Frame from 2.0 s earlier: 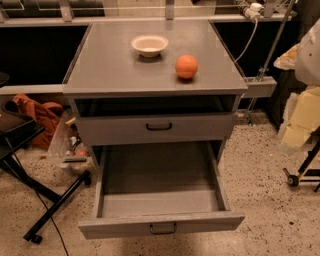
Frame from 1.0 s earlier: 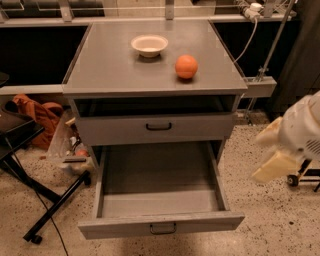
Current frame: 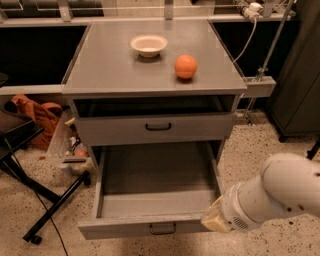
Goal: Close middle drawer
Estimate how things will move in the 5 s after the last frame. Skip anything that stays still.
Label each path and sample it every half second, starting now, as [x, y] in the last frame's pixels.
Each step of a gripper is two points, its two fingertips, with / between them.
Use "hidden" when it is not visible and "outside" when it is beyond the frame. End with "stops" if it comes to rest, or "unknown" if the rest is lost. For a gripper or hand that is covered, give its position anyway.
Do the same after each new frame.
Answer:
robot gripper: [202, 218]/[202, 222] [203, 214]/[203, 219] [200, 217]/[201, 222] [187, 238]/[188, 242] [176, 254]/[178, 254] [162, 254]/[164, 254] [148, 254]/[150, 254] [137, 252]/[139, 253] [140, 241]/[142, 246] [148, 238]/[150, 243] [155, 236]/[157, 240]

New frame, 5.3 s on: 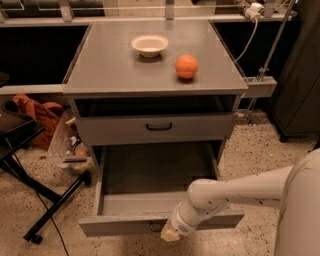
gray drawer with black handle: [159, 182] [159, 182] [159, 174] [158, 162] [158, 157] [158, 157] [158, 157] [158, 157] [158, 157] [158, 154] [157, 149]
robot gripper: [161, 234]/[162, 238] [155, 233]/[157, 237] [152, 224]/[151, 243] [150, 211]/[144, 253] [148, 206]/[142, 254] [147, 205]/[140, 248] [146, 201]/[141, 233] [146, 196]/[144, 214] [146, 191]/[146, 195] [154, 187]/[153, 190] [161, 178]/[155, 193]

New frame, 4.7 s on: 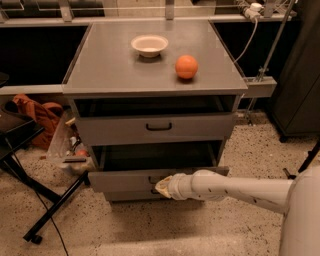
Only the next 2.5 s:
gray drawer with black handle: [158, 152] [157, 148] [157, 143] stops
robot gripper: [156, 185]/[156, 188] [163, 174]/[154, 195] [170, 163]/[152, 202] [171, 161]/[154, 201] [177, 158]/[158, 200] [188, 150]/[169, 196]

